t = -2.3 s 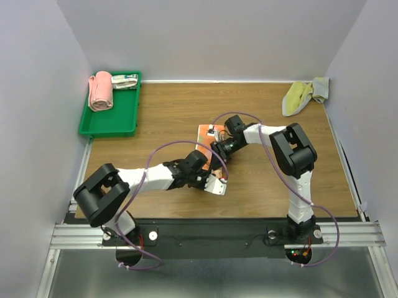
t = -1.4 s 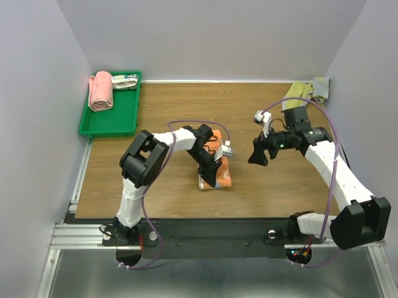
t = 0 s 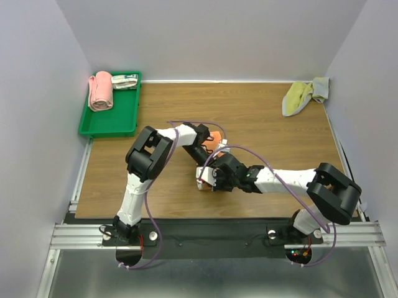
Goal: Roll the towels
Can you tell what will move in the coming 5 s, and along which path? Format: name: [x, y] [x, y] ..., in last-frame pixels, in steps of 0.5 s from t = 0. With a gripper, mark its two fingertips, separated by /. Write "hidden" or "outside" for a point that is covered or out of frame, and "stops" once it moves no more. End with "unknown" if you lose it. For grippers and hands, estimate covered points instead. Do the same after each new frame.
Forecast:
orange patterned towel: [213, 161] [211, 164] [209, 165] [208, 165] [207, 165] [210, 164] [216, 165] [218, 166] [215, 167] [212, 167] [206, 167]
robot's left gripper: [213, 185]/[213, 187] [194, 168]/[196, 175] [166, 143]/[172, 154] [191, 177]/[192, 194] [199, 178]/[199, 193] [204, 184]/[204, 187] [213, 187]/[212, 190] [215, 184]/[215, 186] [215, 185]/[215, 186] [203, 180]/[205, 184] [171, 151]/[178, 161]
robot's right gripper: [215, 185]/[215, 185] [211, 190]/[211, 190] [210, 189]/[210, 188] [209, 188]/[209, 187] [207, 187]/[207, 187] [210, 186]/[211, 186] [242, 145]/[248, 135] [243, 179]/[248, 162] [224, 191]/[226, 174] [218, 187]/[218, 185] [212, 184]/[212, 183]

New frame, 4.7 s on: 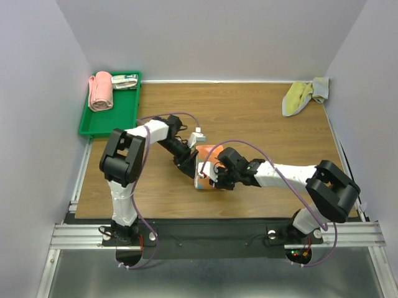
orange patterned towel: [210, 168] [204, 167] [203, 171] [203, 173] [203, 174] [203, 176] [207, 174] [207, 170] [204, 170] [201, 170] [198, 172]
robot's left gripper: [192, 172]/[195, 177] [167, 148]/[176, 162] [185, 172]/[186, 192] [197, 175]/[194, 194] [198, 184]/[198, 186] [198, 189]/[197, 192] [201, 185]/[201, 187] [202, 179]/[203, 181] [201, 179]/[201, 179] [198, 180]/[199, 181] [191, 174]/[192, 176]
robot's right gripper: [217, 187]/[217, 185] [210, 185]/[210, 183] [207, 190]/[207, 190] [208, 191]/[208, 191] [209, 192]/[210, 192] [216, 162]/[219, 153] [234, 155]/[242, 137] [244, 175]/[251, 157] [222, 182]/[225, 162] [211, 180]/[211, 174] [207, 180]/[207, 179]

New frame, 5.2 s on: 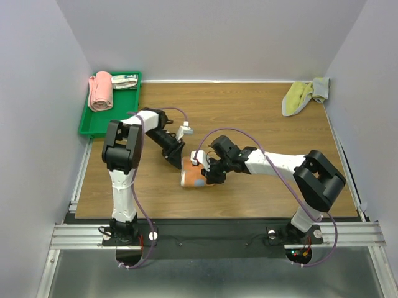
orange patterned towel: [197, 173] [196, 174] [195, 177] [195, 178] [198, 176] [197, 174] [194, 174] [191, 173] [191, 175] [190, 178] [192, 178]
robot's left gripper: [181, 166]/[182, 168] [166, 154]/[169, 165] [191, 173]/[189, 191] [193, 181]/[192, 185] [195, 178]/[195, 180] [194, 175]/[195, 176] [193, 175]/[193, 176] [184, 163]/[186, 169] [162, 137]/[169, 151] [184, 171]/[183, 189] [193, 177]/[189, 191]
robot's right gripper: [207, 183]/[207, 181] [205, 184]/[206, 183] [203, 186]/[204, 186] [207, 183]/[209, 182] [226, 161]/[232, 148] [208, 186]/[210, 167] [203, 176]/[203, 172] [202, 176]/[202, 174] [200, 179]/[200, 177] [198, 184]/[198, 183] [198, 186]/[199, 186]

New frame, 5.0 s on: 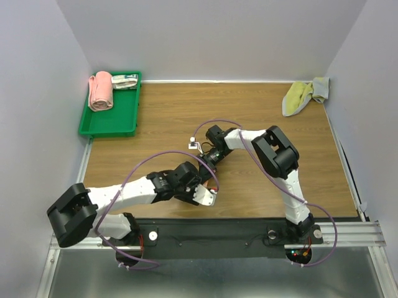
orange patterned towel: [192, 178] [193, 178] [168, 157] [123, 79] [126, 81] [125, 86] [123, 90] stops
robot's left gripper: [193, 177]/[189, 191] [193, 180]/[192, 183] [170, 161]/[170, 165] [123, 81]/[125, 85] [127, 80]/[129, 84] [122, 88]/[122, 92] [125, 92]/[126, 95] [125, 87]/[126, 102] [125, 97]/[124, 115] [109, 52]/[123, 72] [118, 62]/[138, 71]
robot's right gripper: [199, 186]/[199, 186] [200, 186]/[200, 186] [220, 160]/[224, 159] [226, 159]/[230, 157] [227, 163]/[231, 162] [227, 166]/[232, 165] [227, 165]/[232, 165] [226, 165]/[232, 166] [227, 166]/[233, 165] [257, 119]/[269, 116] [275, 107]/[290, 105]

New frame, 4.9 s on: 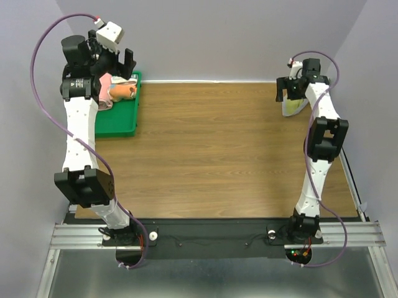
yellow and grey towel: [304, 95] [303, 95] [252, 135] [228, 152] [227, 153] [227, 153] [224, 156] [224, 170] [218, 172] stops
robot's left gripper: [114, 51]/[136, 62] [114, 72]/[135, 81] [131, 94]/[150, 101] [153, 122]/[169, 129] [188, 141]/[197, 146] [199, 144]/[206, 148] [189, 147]/[189, 147] [173, 161]/[173, 161] [164, 149]/[171, 162] [160, 135]/[171, 147] [161, 139]/[169, 147]
robot's right gripper: [277, 100]/[293, 98] [280, 111]/[280, 111] [225, 150]/[225, 150] [228, 133]/[236, 130] [261, 129]/[271, 129] [253, 135]/[257, 136] [270, 141]/[270, 141] [279, 167]/[279, 167] [278, 157]/[285, 154] [269, 151]/[276, 150] [266, 150]/[272, 149]

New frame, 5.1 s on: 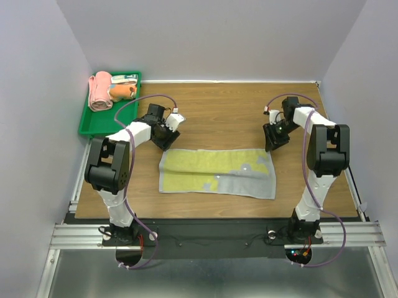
yellow and grey towel: [218, 172] [218, 172] [215, 173] [215, 173] [215, 172] [215, 168] [216, 152] [215, 160] [215, 164] stops
robot's left gripper: [161, 140]/[169, 148] [164, 142]/[168, 147] [164, 145]/[164, 145] [160, 141]/[166, 146] [164, 149]/[164, 149] [164, 145]/[164, 145] [163, 127]/[163, 127] [160, 141]/[160, 141] [159, 159]/[159, 159] [159, 164]/[159, 164] [158, 164]/[158, 164]
robot's right gripper: [265, 150]/[271, 149] [264, 150]/[265, 150] [264, 150]/[264, 150] [263, 150]/[263, 150] [264, 149]/[264, 149] [266, 140]/[266, 140] [270, 125]/[270, 125] [271, 142]/[271, 142] [270, 164]/[270, 164] [269, 167]/[269, 167] [270, 162]/[270, 162]

